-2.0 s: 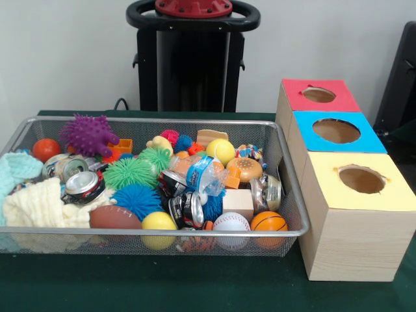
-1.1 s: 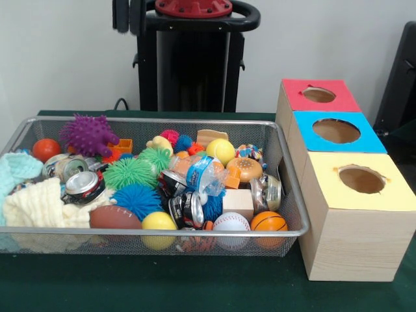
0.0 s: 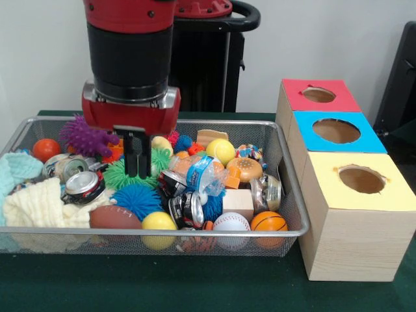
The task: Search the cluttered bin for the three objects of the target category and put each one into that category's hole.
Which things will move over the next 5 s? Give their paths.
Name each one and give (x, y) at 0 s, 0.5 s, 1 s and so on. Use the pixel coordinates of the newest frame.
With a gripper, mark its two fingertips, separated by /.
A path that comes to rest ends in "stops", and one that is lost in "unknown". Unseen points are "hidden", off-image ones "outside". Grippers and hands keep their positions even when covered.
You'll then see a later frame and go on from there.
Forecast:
gripper: (134, 177)/(134, 177) (161, 187)/(129, 185) (182, 148)/(149, 148) (233, 113)/(201, 118) (269, 115)/(240, 123) (281, 136)/(255, 145) (286, 155)/(263, 164) (293, 162)/(271, 172) (286, 164)/(263, 174) (266, 162)/(242, 172) (252, 157)/(228, 167)

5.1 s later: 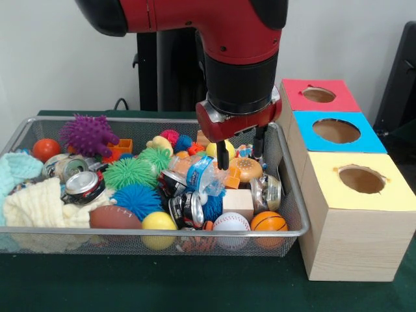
crushed clear plastic bottle: (200, 174) (200, 174) (200, 174) (201, 174) (203, 170) (205, 167) (207, 174) (204, 191) stops
crushed black can: (172, 184) (172, 184) (172, 184) (173, 183) (169, 184) (171, 184) (177, 182) (187, 165) (197, 158) (216, 160) (233, 164)
long orange toy brick: (209, 170) (209, 170) (209, 170) (209, 170) (212, 168) (216, 167) (224, 168) (231, 174) (240, 183) (251, 199) (254, 202)
gripper: (251, 156)/(227, 167) (244, 159)/(220, 169) (208, 172)/(185, 182) (187, 180)/(166, 191) (177, 179)/(155, 190) (180, 169)/(159, 179) (200, 152)/(182, 164) (208, 140)/(191, 152) (224, 136)/(208, 149) (252, 155)/(235, 168) (276, 164)/(260, 177)

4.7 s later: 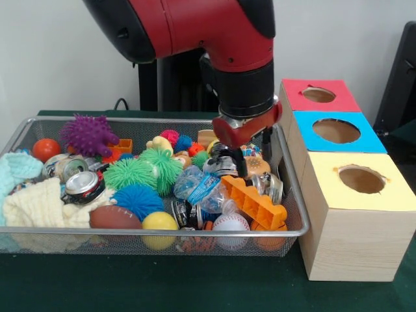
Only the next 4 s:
crushed black can: (226, 161) (238, 166) stops
gripper: (264, 161)/(248, 174) (280, 168)/(263, 181) (279, 183)/(260, 196) (263, 188)/(243, 202) (243, 182)/(223, 195) (226, 183)/(205, 196) (206, 188)/(185, 200) (203, 189)/(183, 202) (204, 184)/(186, 198)

